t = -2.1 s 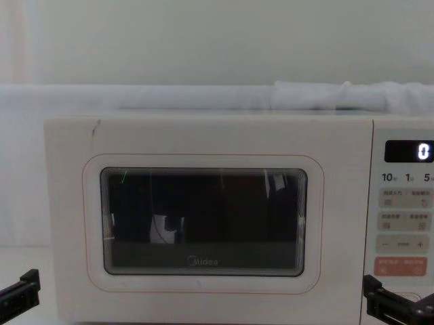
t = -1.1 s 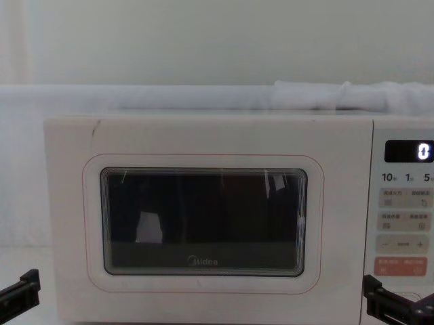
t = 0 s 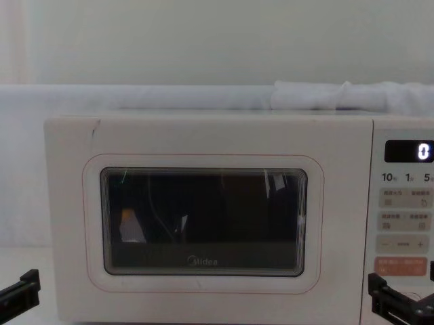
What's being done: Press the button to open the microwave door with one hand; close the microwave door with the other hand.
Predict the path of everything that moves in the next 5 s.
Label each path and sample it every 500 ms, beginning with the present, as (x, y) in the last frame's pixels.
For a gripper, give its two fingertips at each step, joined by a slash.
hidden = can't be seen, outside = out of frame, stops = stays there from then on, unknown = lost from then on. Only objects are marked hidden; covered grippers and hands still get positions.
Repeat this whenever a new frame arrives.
right gripper: (372, 282)/(433, 270) (389, 280)/(420, 274) (402, 279)/(413, 277) (418, 280)/(424, 278) (429, 301)/(431, 300) (409, 302)/(415, 301) (394, 300)/(400, 299) (406, 299)/(412, 299) (408, 306)/(414, 305) (405, 306)/(411, 305) (400, 304)/(406, 303)

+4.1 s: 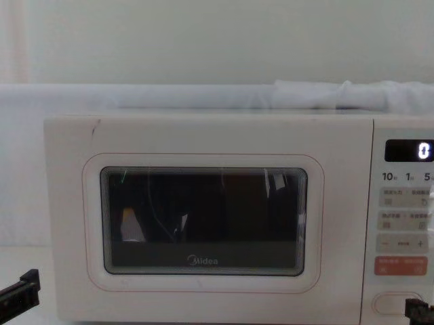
white microwave door: (209, 220) (209, 220) (209, 220) (209, 220) (209, 220) (209, 220) (209, 219) (207, 219) (211, 226) (161, 228) (98, 228)
right gripper: (408, 307)/(414, 307) (404, 305)/(410, 305) (399, 303)/(406, 303) (396, 303)/(402, 302) (394, 302)/(401, 302) (396, 301)/(402, 300) (394, 299)/(400, 299) (391, 299)/(397, 298) (386, 300)/(392, 299) (391, 302)/(397, 301) (399, 304)/(405, 304)

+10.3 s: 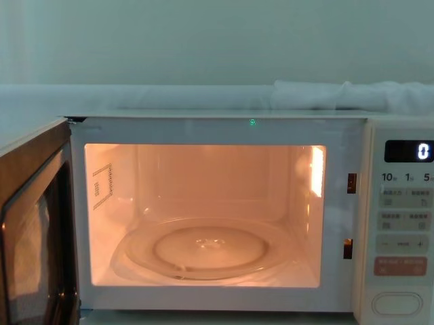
white microwave door: (35, 229) (35, 229) (35, 229) (35, 229) (35, 229) (60, 236) (162, 235) (194, 232) (210, 229) (216, 227) (218, 225)
left gripper: outside outside outside outside outside (34, 132)/(29, 128) (111, 151)/(104, 145) (168, 162)/(162, 157) (222, 164)/(215, 160) (252, 162)/(245, 158) (284, 156)/(277, 153)

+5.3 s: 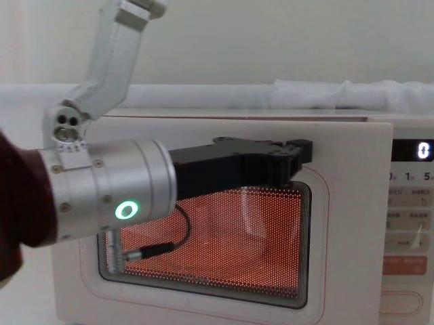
white microwave door: (218, 224) (216, 222) (214, 221) (210, 219) stops
left gripper: (309, 151)/(302, 148) (322, 155)/(315, 152) (319, 146)/(312, 144) (312, 143)/(305, 141) (308, 135)/(301, 133) (292, 127)/(285, 125) (246, 134)/(239, 132) (218, 138)/(211, 136) outside outside outside

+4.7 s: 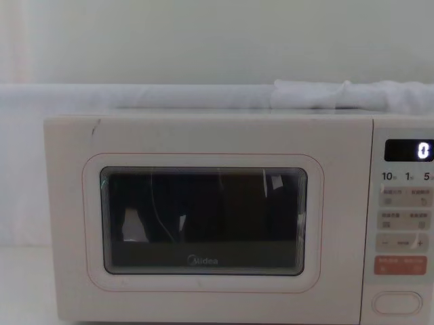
left gripper: outside outside outside outside (4, 275)/(0, 275) (16, 277)/(0, 276) stops

